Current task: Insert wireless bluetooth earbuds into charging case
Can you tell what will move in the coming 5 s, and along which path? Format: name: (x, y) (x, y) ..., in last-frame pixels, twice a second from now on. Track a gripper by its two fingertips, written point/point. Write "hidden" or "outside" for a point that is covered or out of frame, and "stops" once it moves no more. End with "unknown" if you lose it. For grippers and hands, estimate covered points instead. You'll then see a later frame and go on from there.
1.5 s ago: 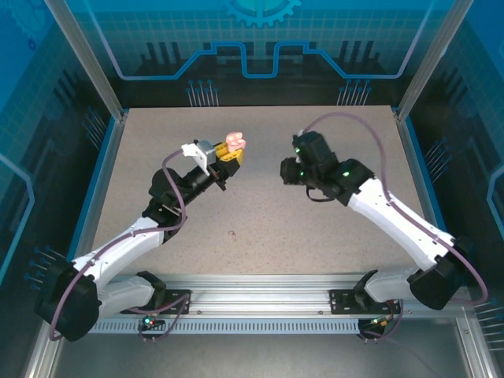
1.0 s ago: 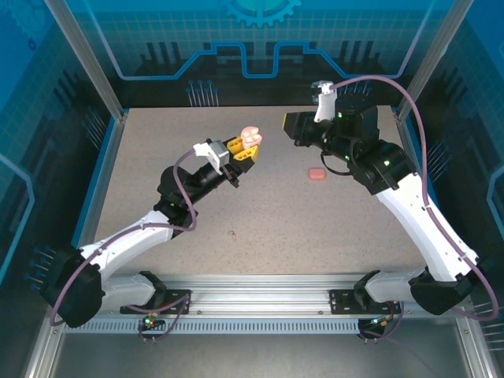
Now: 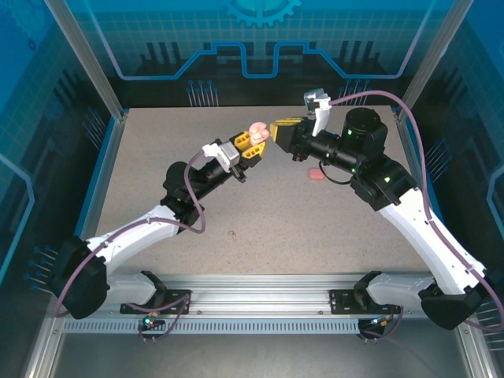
round pink charging case: (257, 134) (259, 135) (261, 136) (262, 136) (261, 136) (261, 135) (259, 135) (239, 139) (220, 148) stops
pink wireless earbud: hidden hidden hidden (267, 132) (265, 133) (276, 164) (265, 244) (256, 240) stops
robot's left gripper: (258, 134)/(263, 140) (261, 135)/(265, 140) (262, 135)/(266, 141) (263, 137)/(267, 142) (262, 137)/(266, 142) (262, 136)/(266, 142) (259, 135)/(263, 140) (240, 140)/(245, 144) (221, 149)/(226, 152) stops
robot's right gripper: (274, 124)/(277, 122) (268, 125)/(271, 123) (269, 125)/(273, 123) (270, 127)/(273, 125) (267, 128)/(271, 126) (261, 132)/(270, 127) (272, 129)/(290, 126) (281, 187)/(299, 191) (258, 230)/(276, 233) (252, 237)/(265, 241) (256, 236)/(263, 238)

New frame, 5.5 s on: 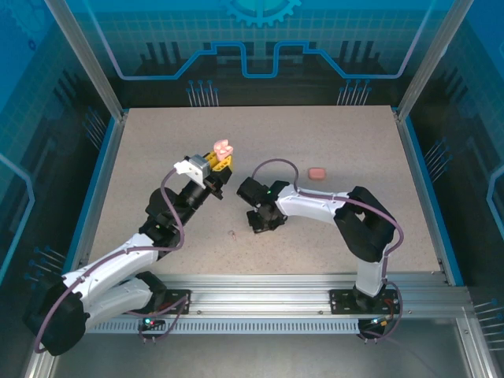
round pink charging case: (223, 150) (224, 150) (224, 151) (225, 151) (227, 152) (227, 152) (230, 150) (242, 146) (253, 142) (258, 139) (259, 138)
pink wireless earbud: hidden (274, 226) (274, 226) hidden hidden (274, 226) hidden hidden hidden (271, 131) (265, 133)
robot's left gripper: (223, 152)/(228, 155) (224, 152)/(229, 156) (224, 153)/(229, 156) (226, 153)/(230, 156) (227, 153)/(232, 157) (227, 154)/(232, 157) (229, 152)/(234, 155) (241, 147)/(245, 152) (254, 142)/(259, 148) (258, 140)/(262, 146) (259, 137)/(263, 143)
robot's right gripper: (259, 227)/(264, 226) (271, 216)/(279, 212) (268, 217)/(281, 214) (271, 226)/(281, 223) (270, 226)/(278, 223) (272, 225)/(275, 224) (278, 206)/(281, 206) (291, 133)/(295, 133) (278, 117)/(282, 115) (276, 123)/(279, 120) (270, 126)/(273, 123)

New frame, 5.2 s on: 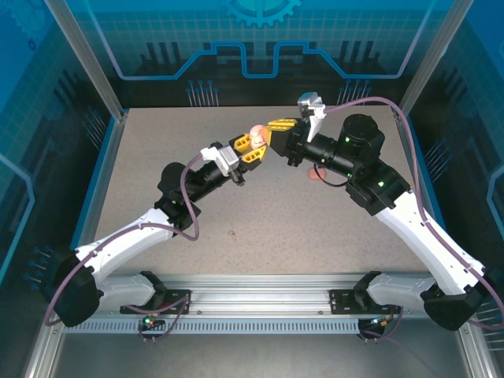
round pink charging case: (259, 137) (259, 137) (260, 137) (254, 135) (239, 131) (225, 127) (213, 123) stops
pink wireless earbud: (262, 135) hidden hidden hidden hidden hidden (216, 122) stops
robot's left gripper: (259, 137)/(263, 143) (260, 138)/(264, 144) (262, 139)/(266, 145) (259, 142)/(263, 147) (243, 138)/(247, 143) (222, 128)/(228, 132) (210, 124)/(216, 127) stops
robot's right gripper: (267, 126)/(270, 124) (265, 132)/(267, 130) (264, 135)/(269, 131) (260, 127)/(278, 118) (278, 144)/(298, 143) (252, 211)/(270, 210) (228, 230)/(241, 225) (228, 234)/(238, 229) (230, 233)/(238, 229) (231, 233)/(237, 230) (242, 231)/(245, 230)

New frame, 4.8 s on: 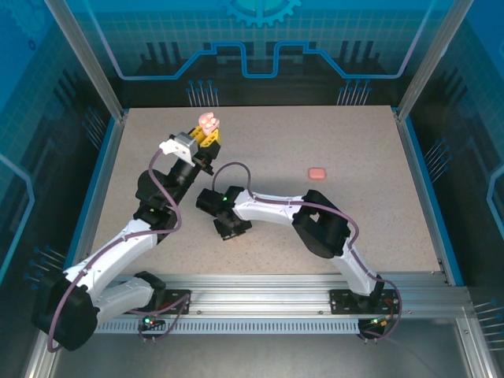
round pink charging case: (209, 124) (210, 125) (225, 133) (250, 134) (261, 134) (262, 135) stops
pink wireless earbud: (212, 122) (214, 124) (228, 132) (253, 135) hidden hidden hidden hidden hidden hidden (269, 139)
pink wireless earbud: (232, 235) hidden hidden (264, 125) (262, 129) (261, 132) (262, 132) (262, 132) hidden hidden (265, 135)
robot's left gripper: (209, 126)/(214, 129) (210, 127)/(216, 129) (225, 135)/(230, 139) (257, 138)/(261, 142) (264, 135)/(267, 140) stops
robot's right gripper: (233, 232)/(236, 231) (253, 210)/(256, 209) (283, 141)/(288, 141) (272, 114)/(277, 113) (265, 121)/(269, 118) (267, 123)/(271, 121) (268, 123)/(272, 122) (266, 128)/(269, 126) (260, 133)/(266, 129) (262, 115)/(280, 105) (261, 94)/(280, 92)

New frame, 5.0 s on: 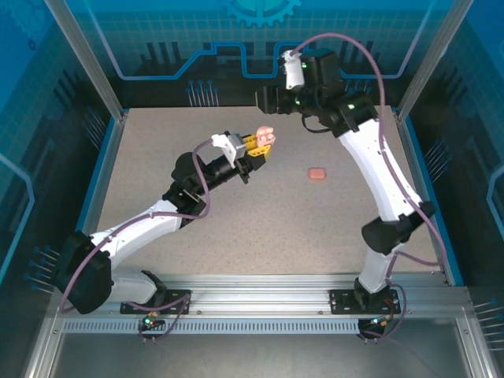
round pink charging case: (265, 137) (266, 138) (265, 136) (268, 140) (270, 143) (271, 144) (272, 145) (274, 152) (273, 153) (272, 171) hidden
robot's left gripper: (265, 139)/(268, 143) (265, 139)/(269, 144) (266, 138)/(269, 143) (268, 141)/(271, 146) (270, 146)/(274, 150) (270, 145)/(274, 150) (271, 146)/(274, 150) (273, 150)/(277, 154) (273, 153)/(276, 156) (272, 174)/(276, 174) (269, 177)/(272, 176)
robot's right gripper: (261, 94)/(281, 92) (267, 124)/(285, 122) (278, 120)/(297, 119) (266, 109)/(284, 108) (273, 130)/(291, 127) (275, 112)/(294, 111) (266, 122)/(282, 121) (276, 133)/(292, 133) (308, 132)/(327, 138) (314, 162)/(333, 169) (320, 163)/(339, 171)

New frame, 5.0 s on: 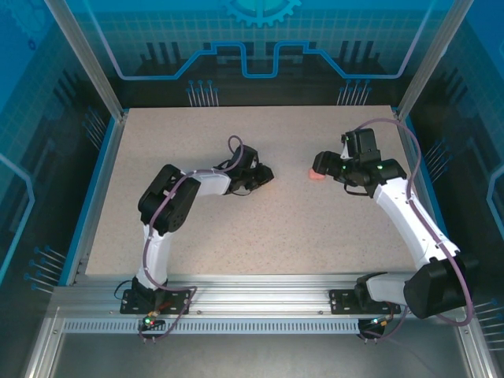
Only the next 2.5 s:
robot's left gripper: (269, 177)/(272, 176) (253, 179)/(273, 169) (206, 162)/(230, 154) (166, 175)/(194, 175) (165, 183)/(192, 184) (165, 173)/(191, 175)
robot's right gripper: (320, 163)/(339, 171) (318, 160)/(344, 173) (334, 156)/(362, 169) (345, 173)/(374, 180) (338, 182)/(366, 185) (329, 178)/(356, 177)

